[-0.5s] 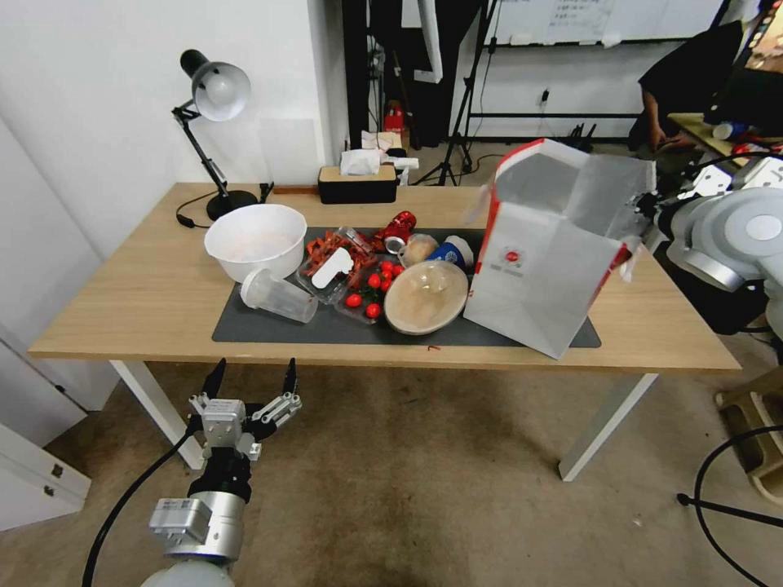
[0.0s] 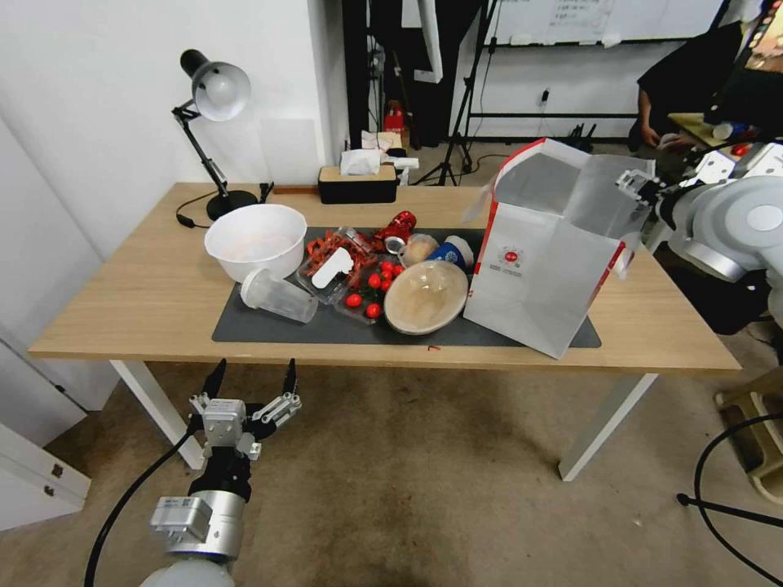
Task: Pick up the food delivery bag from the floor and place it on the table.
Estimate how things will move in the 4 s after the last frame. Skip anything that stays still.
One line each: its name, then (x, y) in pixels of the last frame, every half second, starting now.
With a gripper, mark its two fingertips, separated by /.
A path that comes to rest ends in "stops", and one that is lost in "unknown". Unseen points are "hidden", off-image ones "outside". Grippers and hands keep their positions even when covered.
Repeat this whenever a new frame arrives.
robot's left gripper: (228, 360)/(294, 360) (227, 359)/(294, 359) (224, 359)/(291, 358) (223, 357)/(290, 355) (212, 357)/(281, 352) (213, 359)/(281, 353) (220, 363)/(287, 359) stops
robot's right gripper: (668, 213)/(620, 180) (690, 204)/(634, 173) (695, 151)/(628, 138) (591, 153)/(534, 162) (532, 227)/(475, 249) (581, 296)/(515, 303) (586, 372)/(517, 371) (591, 383)/(522, 379) (588, 389)/(519, 385)

